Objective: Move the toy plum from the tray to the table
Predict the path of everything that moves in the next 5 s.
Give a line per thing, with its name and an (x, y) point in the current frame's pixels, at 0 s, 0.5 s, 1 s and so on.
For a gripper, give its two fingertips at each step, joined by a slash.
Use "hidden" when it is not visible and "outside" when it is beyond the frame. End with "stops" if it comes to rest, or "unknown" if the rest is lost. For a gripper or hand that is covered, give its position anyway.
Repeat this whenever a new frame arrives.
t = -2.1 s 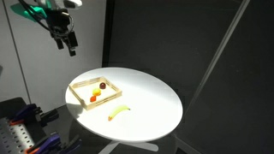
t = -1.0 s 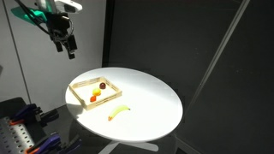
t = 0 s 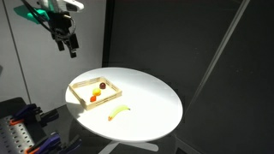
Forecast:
gripper: (73, 58)/(62, 51) (78, 62)/(67, 56) (85, 68)/(75, 61) (92, 68)/(82, 62) (97, 70)/(88, 64) (100, 73)/(91, 68) (101, 76)/(93, 71) (101, 76)/(93, 71) (101, 77)/(92, 71) (102, 79)/(93, 74) (103, 82)/(95, 77)

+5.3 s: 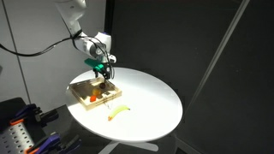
gripper: (105, 83)/(97, 78) (106, 84)/(98, 79) (106, 86)/(99, 81) (107, 85)/(100, 81) (108, 84)/(101, 80) (107, 86)/(101, 81) (106, 85)/(100, 81) (106, 85)/(100, 81) (107, 86)/(101, 82) (107, 87)/(101, 83) (106, 87)/(102, 85)

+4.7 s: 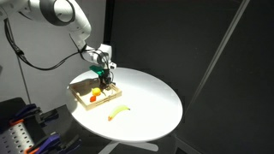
dark red toy plum: (102, 86) (102, 86) (102, 84) (103, 80) (104, 76) (108, 75) (113, 77) (118, 82) (123, 86) (124, 91) (125, 95)
gripper: (107, 87)/(102, 84) (106, 87)/(102, 85) (105, 85)/(102, 83) (106, 81)/(102, 78) (106, 76)/(103, 74) (110, 76)/(106, 73) (116, 78)/(113, 75) (122, 82)/(119, 79) (126, 88)/(123, 85) (128, 93)/(125, 90) (129, 97)/(126, 93)

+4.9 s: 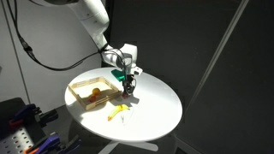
dark red toy plum: (125, 95) (125, 97) (124, 99) (123, 100) stops
gripper: (129, 97)/(126, 93) (128, 98)/(125, 95) (127, 100)/(124, 96) (127, 101)/(124, 97) (127, 101)/(123, 97) (126, 101)/(123, 98) (126, 102)/(123, 98) (127, 102)/(122, 96) (127, 98)/(121, 93) (125, 93)/(119, 87) (120, 87)/(114, 82)

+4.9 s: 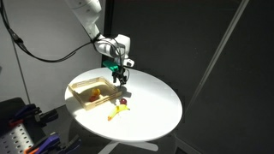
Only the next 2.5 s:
gripper: (121, 88)/(115, 83) (114, 84)/(108, 79) (106, 80)/(99, 75) (100, 76)/(93, 71) (96, 72)/(88, 67) (92, 70)/(84, 64)

